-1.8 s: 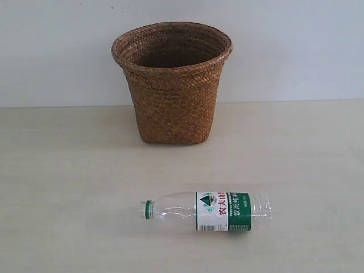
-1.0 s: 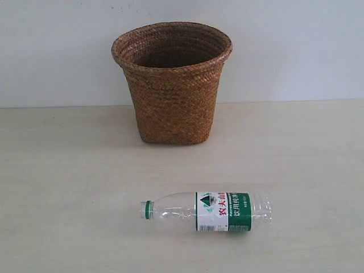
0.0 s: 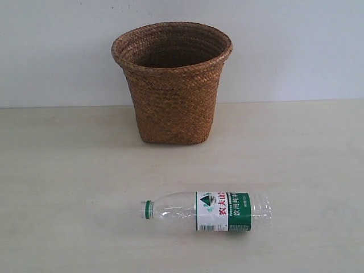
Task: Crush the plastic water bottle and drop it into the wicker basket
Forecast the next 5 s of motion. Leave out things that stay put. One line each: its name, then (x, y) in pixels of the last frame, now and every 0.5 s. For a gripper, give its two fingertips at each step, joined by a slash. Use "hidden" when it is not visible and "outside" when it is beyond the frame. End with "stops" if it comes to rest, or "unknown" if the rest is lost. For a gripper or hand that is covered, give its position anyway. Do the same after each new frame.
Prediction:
clear plastic water bottle with green label: (208, 211) (208, 211) (208, 211) (208, 211) (208, 211) (208, 210) (208, 209) (206, 212) (201, 207) (191, 202) (180, 200)
robot's left gripper: outside (12, 135)/(13, 136) (113, 173)/(108, 206) (134, 189)/(131, 227) (141, 192)/(142, 227) (150, 194)/(151, 231) (151, 213)/(151, 232) (149, 207)/(148, 226) (140, 215)/(138, 235) (137, 194)/(136, 213) (124, 192)/(123, 211)

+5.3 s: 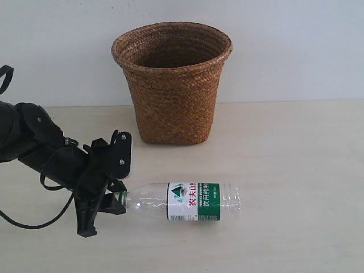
robot's right gripper: outside (335, 132)/(335, 132) (231, 172)/(231, 172) (201, 187)/(201, 187) (201, 199)/(201, 199) (204, 213)/(204, 213) (204, 215)/(204, 215) (196, 200)/(196, 200) (185, 188)/(185, 188) (171, 209)/(171, 209) (171, 213)/(171, 213)

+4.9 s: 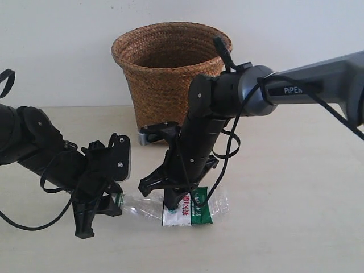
clear plastic water bottle with green label: (173, 205) (178, 201) (178, 201) (178, 200) (178, 200) (179, 197) (178, 156) (176, 61) hidden (173, 49) (173, 49)
robot's left gripper: (122, 194)/(121, 213) (123, 193)/(122, 211) (123, 193)/(122, 211) (123, 192)/(122, 210) (123, 192)/(122, 210) (123, 192)/(122, 210) (122, 178)/(124, 196) (131, 152)/(136, 170) outside outside outside
robot's right gripper: (171, 214)/(171, 214) (174, 161)/(174, 161) (300, 163)/(300, 163) outside outside outside outside stops

